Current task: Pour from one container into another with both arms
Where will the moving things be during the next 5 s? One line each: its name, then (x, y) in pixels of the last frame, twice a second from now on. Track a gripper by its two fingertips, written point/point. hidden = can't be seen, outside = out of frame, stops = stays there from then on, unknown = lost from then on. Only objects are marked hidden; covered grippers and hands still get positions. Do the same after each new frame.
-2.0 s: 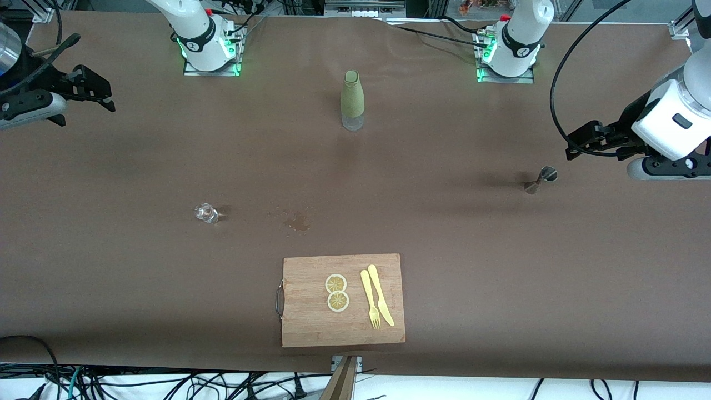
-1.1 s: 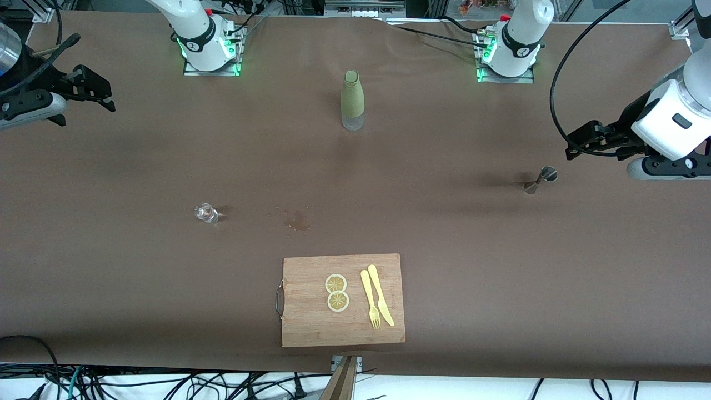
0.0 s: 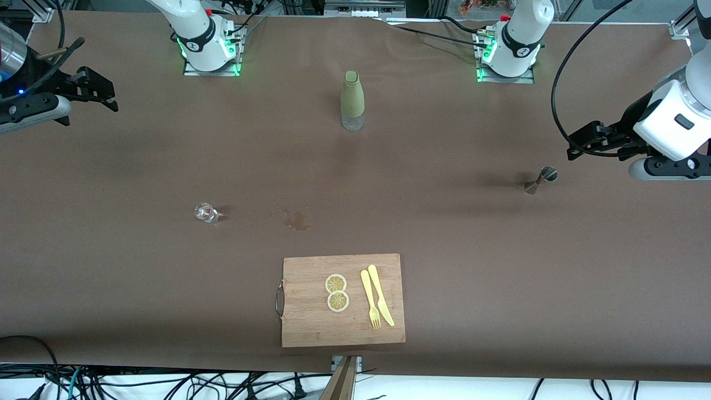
robot's left gripper: (569, 155)/(615, 155) (587, 162)/(632, 159) (612, 165)/(657, 163) (632, 162)/(670, 176) (630, 156)/(655, 180) (627, 154)/(637, 186) (612, 158)/(612, 191) (578, 163)/(578, 192) (555, 169)/(559, 196) (537, 173)/(541, 200) (533, 171)/(537, 198)
robot's right gripper: (69, 121)/(114, 108) (70, 121)/(114, 108) (70, 121)/(114, 108) (69, 121)/(114, 108) (76, 129)/(119, 116) (88, 145)/(129, 128) (97, 167)/(129, 139) (117, 180)/(135, 147) (144, 197)/(149, 164) (173, 208)/(173, 178) (191, 220)/(189, 191)

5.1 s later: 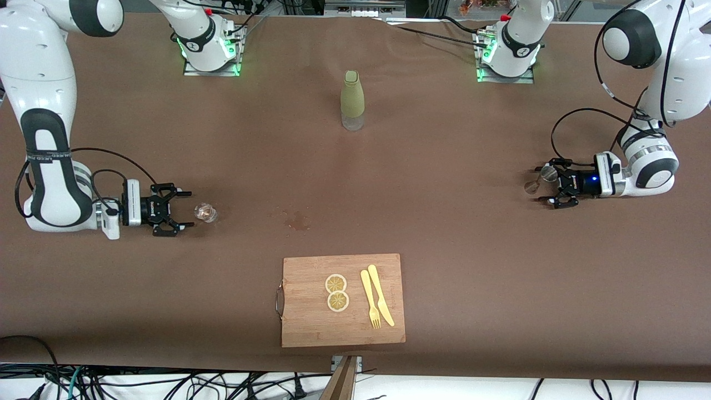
metal jigger: (541, 180) (541, 180) (541, 181) (518, 185) (492, 190) (463, 195) (416, 198) (367, 192) (337, 188) (318, 188) (310, 190)
robot's left gripper: (533, 171)/(537, 198) (532, 171)/(535, 195) (531, 180)/(531, 186) (527, 180)/(527, 186) (485, 185)/(485, 191) (455, 193)/(454, 199) (412, 198)/(411, 205) (359, 190)/(359, 197) (331, 186)/(331, 193) (312, 186)/(312, 192) (306, 190)/(306, 196)
robot's right gripper: (193, 222)/(191, 194) (199, 228)/(197, 201) (211, 229)/(209, 202) (215, 229)/(213, 202) (217, 227)/(215, 203) (218, 224)/(217, 206) (219, 222)/(218, 207) (219, 220)/(219, 210) stops

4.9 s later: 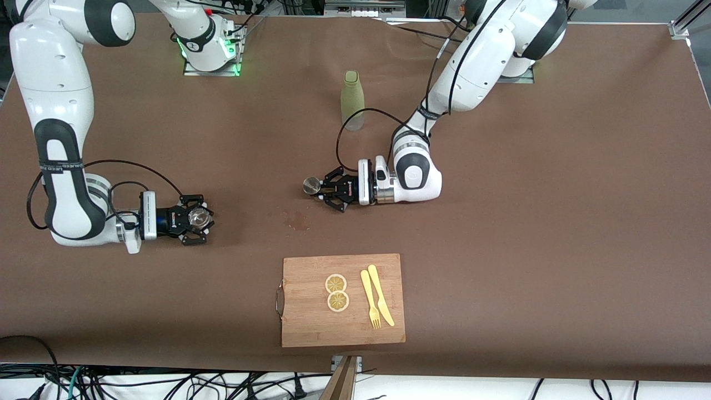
small clear glass: (200, 218) (207, 215) (223, 213) (241, 211) (255, 204) (266, 198) (270, 197) (271, 195) (273, 190) (275, 189) (278, 187)
metal jigger: (312, 190) (302, 191) (296, 192) stops
robot's left gripper: (308, 188)/(309, 195) (298, 189)/(299, 196) (294, 191)/(294, 197) (290, 193)/(290, 200) stops
robot's right gripper: (220, 222)/(219, 213) (228, 220)/(227, 211) (243, 220)/(243, 210) (259, 219)/(259, 209) (270, 211)/(271, 202) (279, 206)/(279, 196) (285, 206)/(285, 196) (282, 205)/(283, 195) (283, 198)/(284, 189) stops

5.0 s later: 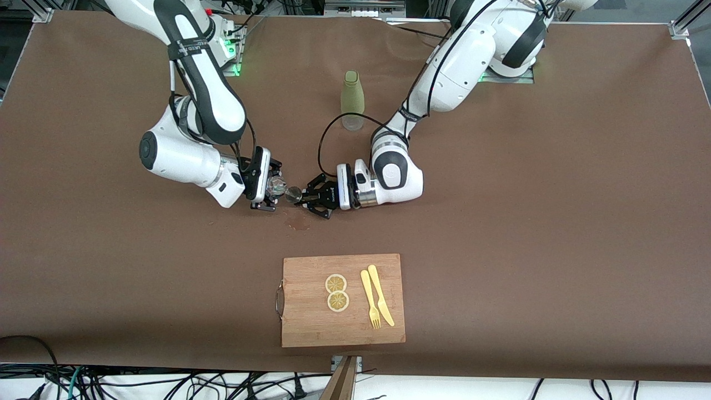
small clear glass: (278, 187) (280, 187) (283, 187) (283, 187) (281, 185) (276, 181) (267, 179) (238, 188) (209, 197) (199, 204) (204, 208)
metal jigger: (295, 198) (295, 198) (295, 198) (295, 198) (296, 199) (297, 202) (306, 204) (361, 200) (417, 196) (461, 191) (496, 185)
robot's left gripper: (292, 197)/(293, 204) (292, 197)/(293, 204) (292, 197)/(293, 204) (292, 197)/(293, 204) (293, 198)/(294, 205) (294, 200)/(295, 206) (296, 204)/(296, 210) (326, 204)/(327, 211) (397, 200)/(397, 207) (480, 187)/(479, 193) (511, 176)/(511, 183)
robot's right gripper: (284, 196)/(286, 186) (284, 195)/(286, 186) (287, 194)/(289, 184) (286, 194)/(288, 185) (286, 194)/(288, 185) (285, 193)/(289, 183) (279, 189)/(284, 179) (250, 193)/(254, 182) (228, 202)/(230, 191) (207, 214)/(208, 204) (218, 220)/(219, 211)

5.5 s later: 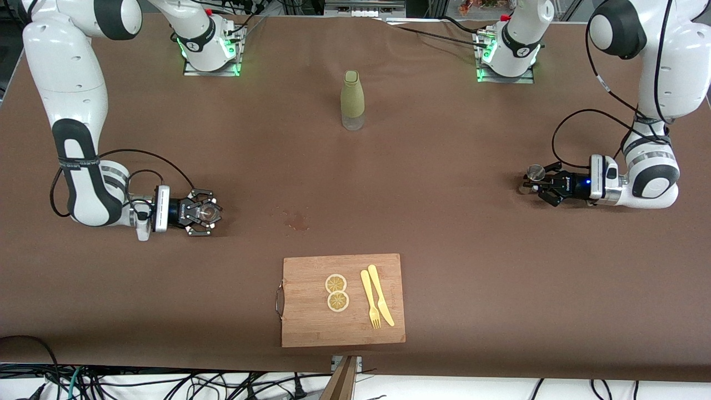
robot's left gripper: (521, 178)/(521, 184) (524, 181)/(524, 186) (524, 180)/(523, 187) (549, 176)/(545, 201) (583, 172)/(577, 201) (596, 161)/(603, 189) (563, 146)/(585, 165) (564, 125)/(599, 146) (594, 133)/(639, 148) (587, 132)/(633, 138) (564, 136)/(609, 144)
robot's right gripper: (226, 218)/(226, 209) (225, 220)/(226, 209) (223, 222)/(224, 206) (216, 226)/(218, 202) (197, 223)/(199, 198) (150, 222)/(151, 191) (90, 197)/(104, 162) (72, 154)/(107, 127) (83, 122)/(124, 104) stops

